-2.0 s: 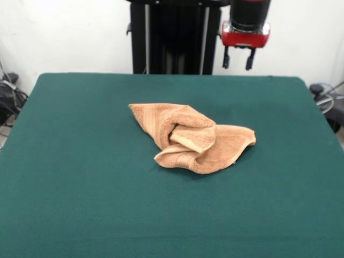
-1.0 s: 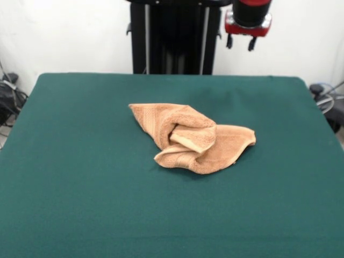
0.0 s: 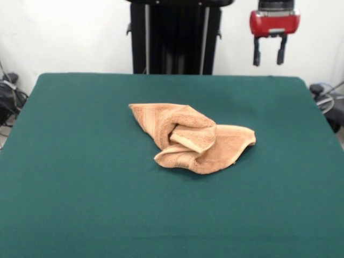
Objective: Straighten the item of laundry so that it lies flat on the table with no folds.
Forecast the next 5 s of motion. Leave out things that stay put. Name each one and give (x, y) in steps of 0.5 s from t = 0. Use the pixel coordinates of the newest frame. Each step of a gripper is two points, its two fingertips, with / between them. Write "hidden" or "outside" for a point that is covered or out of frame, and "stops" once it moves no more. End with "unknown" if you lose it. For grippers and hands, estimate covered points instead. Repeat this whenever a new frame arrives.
gripper: (279, 63)/(263, 64) (274, 63)/(257, 64) (269, 64)/(252, 65) (267, 66)/(250, 66) (266, 66)/(249, 66) (263, 67)/(246, 67) (264, 66)/(247, 67) (267, 65)/(249, 66) (267, 65)/(250, 65) (271, 64)/(254, 65) (271, 64)/(254, 65)

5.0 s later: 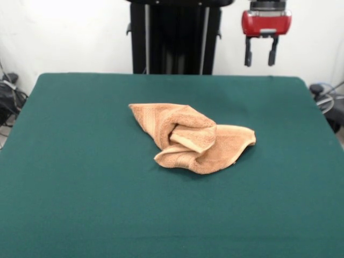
gripper: (271, 64)/(254, 65) (270, 64)/(253, 65) (268, 65)/(251, 65) (268, 65)/(250, 65) (267, 65)/(251, 65) (257, 65)/(257, 65) (257, 66)/(257, 66) (254, 66)/(254, 66) stops

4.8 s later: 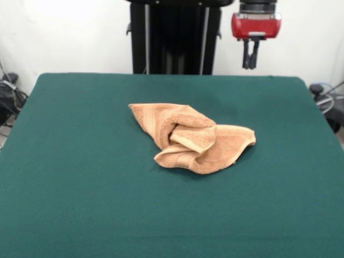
gripper: (252, 67)/(252, 67) (252, 67)/(252, 67) (261, 67)/(243, 67) (261, 67)/(244, 67) (261, 68)/(243, 68) (256, 71)/(239, 71) (253, 73)/(236, 73) (254, 73)/(238, 74) (256, 73)/(239, 73) (259, 72)/(243, 73) (259, 72)/(243, 73)

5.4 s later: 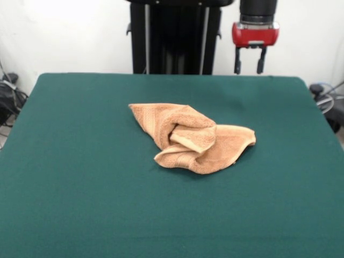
gripper: (259, 72)/(243, 73) (259, 72)/(243, 73) (259, 72)/(243, 73) (259, 72)/(243, 73) (259, 72)/(243, 73) (250, 73)/(234, 74) (230, 75)/(213, 76) (184, 78)/(167, 80) (166, 75)/(150, 78) (180, 75)/(164, 79) (195, 74)/(179, 79)

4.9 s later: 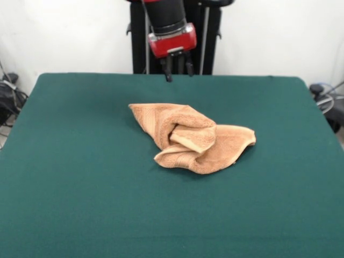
gripper: (190, 75)/(174, 79) (211, 73)/(195, 79) (222, 71)/(207, 76) (237, 67)/(223, 72) (260, 63)/(246, 67) (269, 61)/(255, 64) (272, 60)/(257, 62) (273, 60)/(258, 60) (277, 60)/(262, 60) (271, 63)/(256, 64) (253, 69)/(237, 69)

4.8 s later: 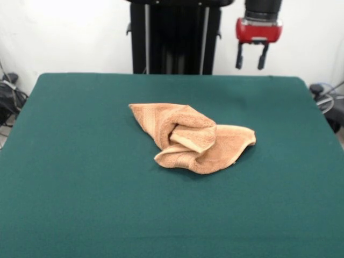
gripper: (258, 68)/(242, 68) (244, 71)/(229, 71) (244, 71)/(229, 71) (246, 65)/(231, 67) (245, 58)/(231, 60) (236, 56)/(221, 57) (234, 57)/(219, 57) (237, 58)/(221, 59) (240, 57)/(224, 58) stops

